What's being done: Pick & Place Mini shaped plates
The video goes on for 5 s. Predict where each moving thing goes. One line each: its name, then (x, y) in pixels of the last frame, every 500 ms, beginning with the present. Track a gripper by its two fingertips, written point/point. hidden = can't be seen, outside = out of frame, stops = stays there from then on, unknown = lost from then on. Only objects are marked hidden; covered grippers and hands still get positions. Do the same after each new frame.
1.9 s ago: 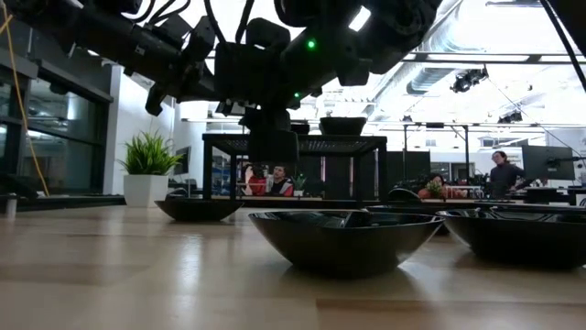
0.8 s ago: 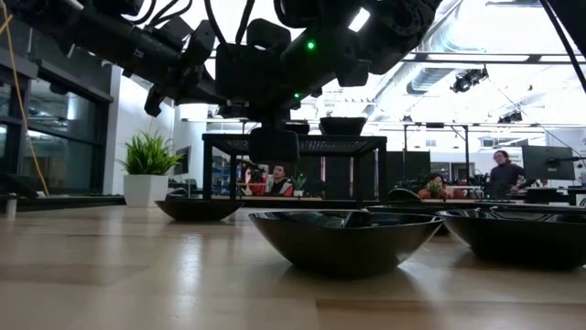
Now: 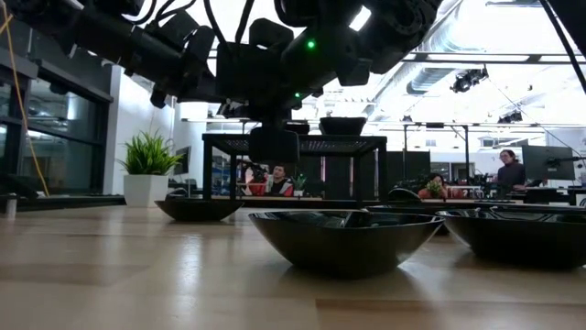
small black square dish: (274, 145) (277, 145) (277, 127) (280, 110) (283, 93) (286, 97) (288, 107) (290, 115) (291, 119) (293, 125) (293, 126)
robot's left gripper: (231, 96)/(232, 96) (230, 92)/(242, 82) (206, 63)/(215, 54) (180, 74)/(183, 71) (175, 79)/(170, 77) (158, 87)/(148, 87) (152, 85)/(142, 85) stops
robot's right gripper: (245, 114)/(245, 114) (249, 114)/(249, 114) (253, 106)/(253, 106) (267, 64)/(267, 64) (290, 79)/(290, 79) (294, 102)/(294, 102) (296, 108)/(296, 108) (296, 112)/(296, 112) stops

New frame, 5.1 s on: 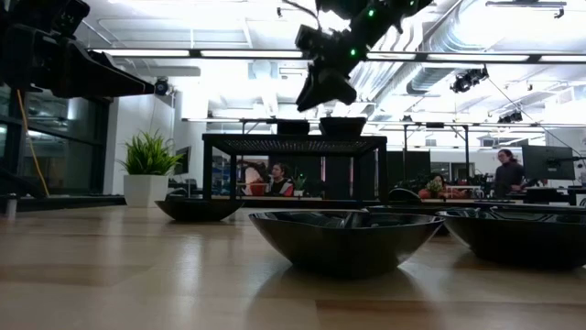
robot's left gripper: (152, 85)/(142, 85) (152, 87)/(142, 86) (153, 80)/(141, 81) (144, 36)/(123, 40) (138, 24)/(120, 30) (125, 36)/(102, 43) (123, 53)/(97, 61) stops
robot's right gripper: (296, 109)/(295, 103) (286, 66)/(284, 61) (290, 31)/(286, 32) (335, 58)/(326, 61) (381, 95)/(367, 95) (461, 141)/(444, 137) (496, 204)/(473, 191) (483, 200)/(458, 186) (480, 225)/(452, 211) (467, 226)/(445, 213) (455, 220)/(454, 219)

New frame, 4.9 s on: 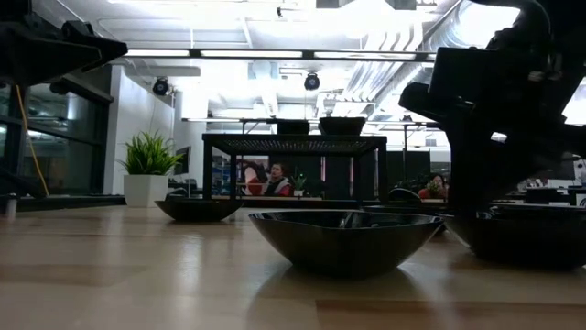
black shallow curved dish: (410, 221) (386, 210) (321, 140) (267, 89) (239, 72) (238, 74) (253, 90) (265, 103) (268, 103) (280, 111) (279, 110)
robot's left gripper: (123, 53)/(97, 60) (123, 53)/(97, 60) (124, 54)/(97, 60) (122, 52)/(95, 57) (126, 56)/(100, 61) (130, 59)/(108, 61) (134, 46)/(114, 62) (155, 23)/(142, 56) (220, 67)/(203, 98) (239, 82)/(219, 88) (237, 82)/(214, 87)
robot's right gripper: (457, 221)/(452, 218) (433, 206)/(433, 205) (341, 131)/(341, 131) (292, 90)/(292, 90) (241, 65)/(241, 65) (257, 90)/(257, 90) (282, 92)/(282, 92) (282, 90)/(282, 90) (290, 92)/(290, 92) (300, 102)/(300, 102) (299, 101)/(299, 101)

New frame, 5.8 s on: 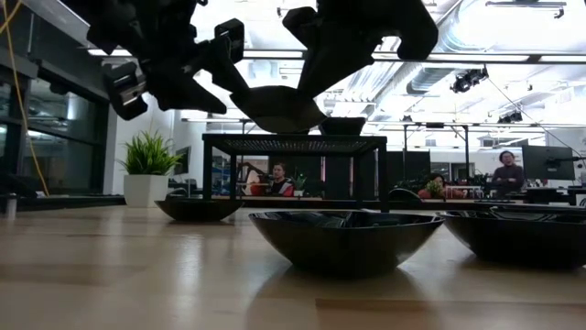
black shallow curved dish: (278, 109) (278, 109) (277, 108) (276, 108) (268, 108) (253, 109) (244, 113) (242, 121) (244, 127) (246, 132) (246, 133)
robot's left gripper: (249, 94)/(227, 109) (241, 99)/(235, 103) (237, 100)/(236, 100) (237, 99)/(237, 99) (227, 104)/(227, 104) (221, 105)/(221, 105) (218, 105)/(218, 105) (227, 117)/(227, 117) (229, 123)/(229, 123) (232, 128)/(231, 129) (234, 118)/(230, 123)
robot's right gripper: (299, 100)/(299, 100) (297, 99)/(297, 99) (297, 99)/(297, 99) (304, 90)/(298, 88) (335, 59)/(325, 58) (338, 63)/(329, 63) (338, 63)/(329, 63) (332, 60)/(324, 60) stops

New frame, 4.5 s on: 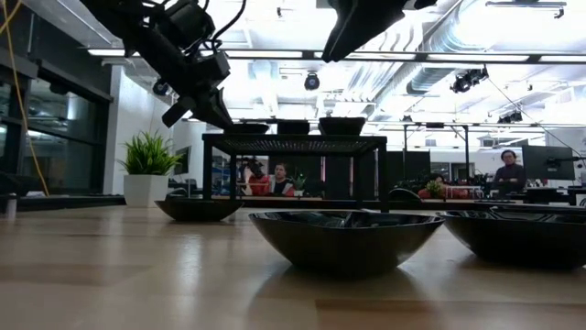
black shallow curved dish: (199, 210) (199, 210) (199, 210) (199, 210) (199, 210) (199, 210) (199, 210) (199, 210) (201, 210) (207, 197) (214, 167)
robot's left gripper: (232, 128)/(231, 129) (234, 118)/(230, 123) (191, 109)/(179, 113) (169, 131)/(150, 138) (171, 180)/(133, 190) (184, 190)/(147, 201) (177, 202)/(141, 215) (186, 198)/(155, 211) (176, 202)/(161, 208) (168, 206)/(167, 207) (168, 205)/(168, 205)
robot's right gripper: (332, 59)/(324, 60) (332, 59)/(324, 60) (333, 59)/(325, 60) (333, 57)/(325, 59) (335, 55)/(326, 59) (350, 64)/(340, 68) (395, 94)/(385, 98) (419, 97)/(407, 103) (425, 107)/(412, 112) (443, 104)/(422, 111) (429, 87)/(410, 96)

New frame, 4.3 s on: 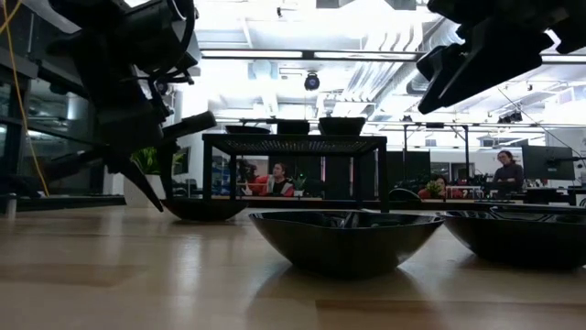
black shallow curved dish: (204, 209) (211, 179) (218, 149) (222, 115) (230, 52) (230, 72) (240, 91) (247, 100) (243, 96) (250, 119) (250, 119)
robot's left gripper: (172, 204)/(165, 207) (167, 207)/(167, 207) (185, 178)/(185, 178) (189, 121)/(189, 121) (213, 60)/(213, 60) (217, 75)/(217, 75) (235, 97)/(235, 97) (235, 102)/(235, 102) (230, 93)/(230, 93) (237, 115)/(237, 115) (231, 113)/(231, 113)
robot's right gripper: (440, 105)/(421, 111) (437, 98)/(417, 105) (428, 85)/(409, 94) (426, 81)/(407, 91) stops

